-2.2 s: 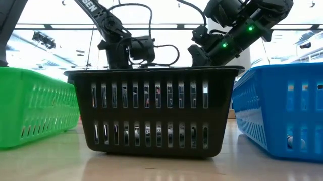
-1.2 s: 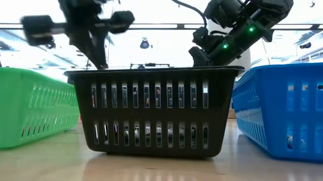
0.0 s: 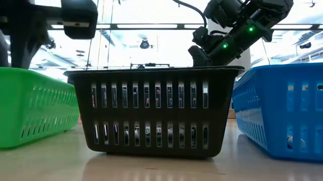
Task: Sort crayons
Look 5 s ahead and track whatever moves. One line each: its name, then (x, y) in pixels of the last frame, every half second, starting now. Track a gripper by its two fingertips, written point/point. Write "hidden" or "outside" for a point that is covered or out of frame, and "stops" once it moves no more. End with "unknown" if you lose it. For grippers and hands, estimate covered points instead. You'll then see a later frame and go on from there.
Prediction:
robot's left gripper: (14, 89)/(13, 89) (14, 104)/outside (83, 77)/(64, 85) (127, 86)/(117, 91) (139, 102)/(139, 102) (147, 108)/(150, 108) (147, 119)/(149, 120) (143, 125)/(144, 126) (142, 123)/(142, 123) (154, 94)/(154, 94) (175, 67)/(175, 67)
robot's right gripper: (185, 84)/(188, 84) (185, 84)/(188, 84) (185, 84)/(188, 84) (185, 84)/(188, 84) (185, 84)/(188, 84) (184, 84)/(188, 84) (184, 84)/(188, 84) (184, 84)/(188, 84) (184, 84)/(188, 84) (187, 87)/(191, 87) (196, 92)/(199, 92)

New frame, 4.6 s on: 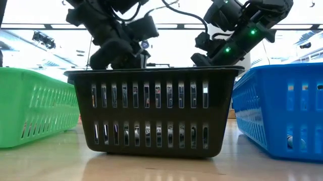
gray crayon: hidden hidden (201, 27) (236, 24) (261, 22) hidden hidden hidden hidden hidden hidden
robot's left gripper: (155, 92)/(155, 92) (181, 57)/(181, 57) (196, 28)/(196, 28) (236, 35)/(236, 35) (260, 34)/(260, 34) (263, 62)/(263, 63) (260, 71)/(256, 77) (258, 75)/(254, 81) (263, 67)/(254, 82) (271, 47)/(260, 68) (253, 16)/(246, 32)
robot's right gripper: (190, 88)/(194, 88) (198, 94)/(201, 93) (211, 90)/(214, 89) (220, 80)/(223, 79) stops

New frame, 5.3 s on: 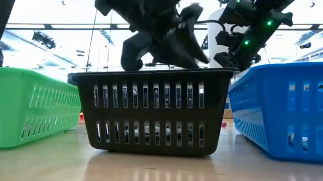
robot's left gripper: (207, 63)/(200, 71) (168, 85)/(165, 88) (150, 97)/(150, 99) (156, 93)/(158, 95) (158, 102)/(160, 103) (155, 110)/(157, 112) (153, 116)/(155, 118) (154, 120)/(154, 120) (157, 102)/(157, 102) (154, 79)/(154, 79) (124, 54)/(124, 54)
robot's right gripper: (221, 81)/(224, 80) (215, 83)/(219, 83) (209, 79)/(212, 79) (208, 78)/(211, 78) (207, 77)/(211, 77) (206, 76)/(210, 76) (205, 75)/(208, 75) (205, 75)/(208, 75) (205, 75)/(208, 75) (199, 64)/(202, 64) (200, 65)/(203, 65)

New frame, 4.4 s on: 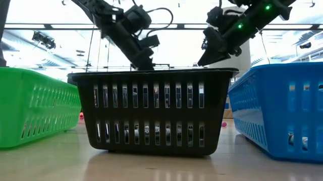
pinkish red crayon: hidden hidden (42, 5) (39, 40) hidden (2, 131) (6, 129) (12, 127) stops
robot's left gripper: (158, 80)/(158, 80) (132, 61)/(132, 61) (65, 20)/(64, 20) (31, 45)/(29, 45) (19, 85)/(17, 85) (23, 118)/(4, 120) (50, 101)/(24, 102) (78, 67)/(60, 67) (93, 48)/(80, 48) (90, 53)/(79, 54) (87, 52)/(78, 50)
robot's right gripper: (199, 65)/(201, 66) (199, 64)/(202, 65) (201, 66)/(204, 66) (201, 66)/(204, 66) (201, 66)/(203, 66) (201, 66)/(204, 66) (200, 67)/(203, 67) (198, 83)/(199, 84) (207, 111)/(210, 111) (213, 114)/(217, 114) (215, 124)/(220, 123)

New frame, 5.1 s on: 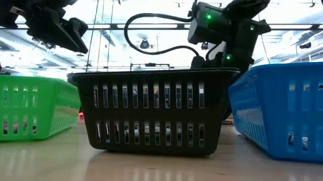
robot's left gripper: (87, 52)/(79, 50) (87, 52)/(78, 50) (87, 52)/(78, 50) (87, 52)/(78, 51) (87, 52)/(78, 51) (86, 52)/(78, 51) (87, 52)/(78, 50) (87, 52)/(78, 50) (90, 47)/(82, 45) (92, 48)/(84, 46) (90, 49)/(83, 48)
robot's right gripper: (216, 127)/(220, 126) (218, 129)/(220, 128) (212, 121)/(213, 120) (240, 83)/(240, 83) (299, 91)/(296, 90) (312, 97)/(304, 96) (211, 62)/(211, 61) (173, 57)/(175, 58) (178, 85)/(180, 86) (170, 114)/(173, 114) (174, 120)/(177, 120)

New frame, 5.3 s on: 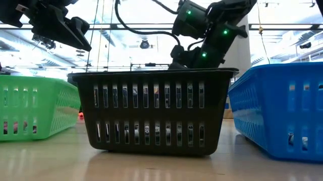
robot's right gripper: (180, 106)/(183, 106) (190, 114)/(189, 112) (192, 111)/(185, 108) (186, 112)/(178, 110) (198, 126)/(190, 124) (202, 127)/(201, 127) (197, 114)/(196, 113) (201, 100)/(200, 100) (243, 87)/(242, 87) (289, 67)/(288, 67) outside/(322, 105)

